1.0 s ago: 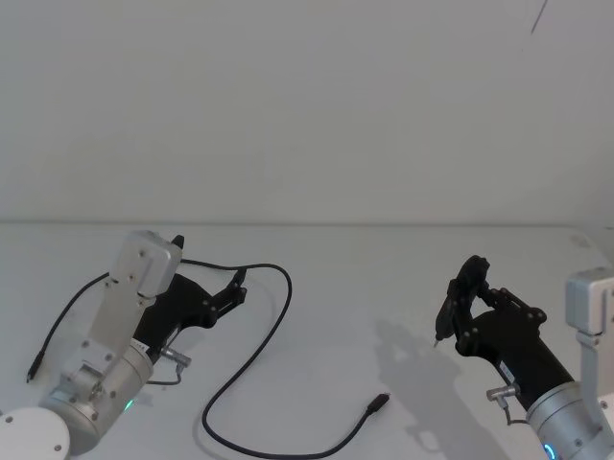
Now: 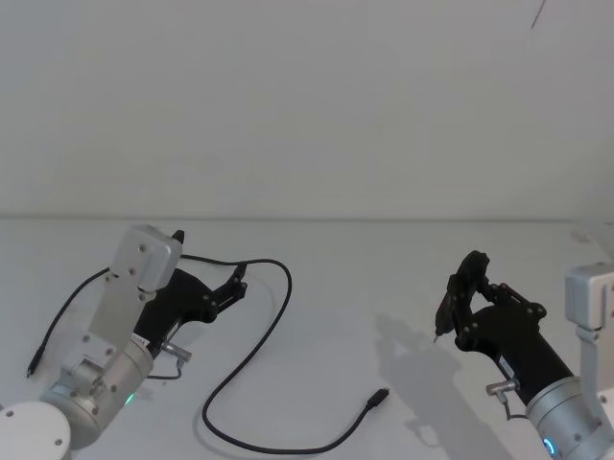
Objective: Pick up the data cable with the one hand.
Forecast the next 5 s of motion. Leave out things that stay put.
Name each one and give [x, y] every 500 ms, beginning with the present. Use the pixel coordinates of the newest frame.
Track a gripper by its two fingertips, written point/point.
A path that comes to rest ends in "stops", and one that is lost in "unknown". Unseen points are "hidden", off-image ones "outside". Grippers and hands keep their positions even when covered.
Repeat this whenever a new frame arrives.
robot's left gripper: [184, 234]/[245, 267] [184, 234]/[245, 267] [184, 234]/[245, 267] [184, 234]/[245, 267] [204, 240]/[261, 277] [238, 263]/[287, 310] [259, 300]/[295, 359] [272, 349]/[293, 418] [284, 372]/[305, 443] [296, 399]/outside [300, 417]/outside

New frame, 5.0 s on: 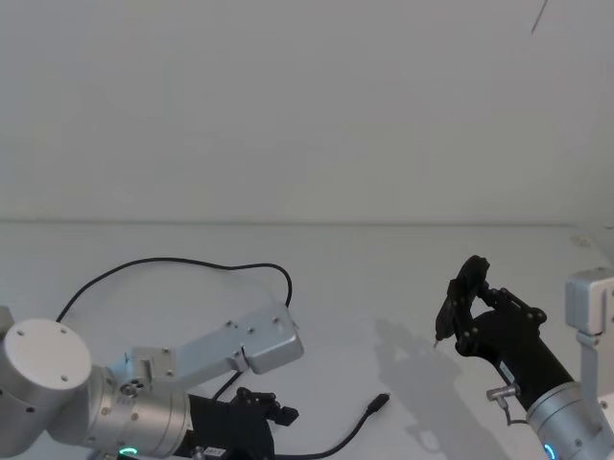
black data cable: [215, 353] [215, 349] [215, 342] [215, 334] [220, 321] [224, 316] stops
black electric screwdriver: [461, 296] [464, 290] [469, 279] [474, 268] [483, 247] [483, 243] [484, 241] [479, 243] [471, 247] [463, 250] [460, 251]
robot's left gripper: [300, 416]/outside [305, 435]/outside [305, 447]/[307, 452] [312, 425]/[313, 430] [328, 390]/[328, 395] [334, 378]/[334, 383] [336, 375]/[336, 380] stops
robot's right gripper: [455, 280]/[474, 275] [455, 280]/[474, 275] [455, 280]/[474, 275] [465, 263]/[484, 258] [484, 231]/[502, 227] [481, 224]/[499, 220] [481, 224]/[498, 219] [479, 220]/[494, 214] [469, 226]/[484, 220] [459, 231]/[473, 226] [456, 229]/[470, 224]

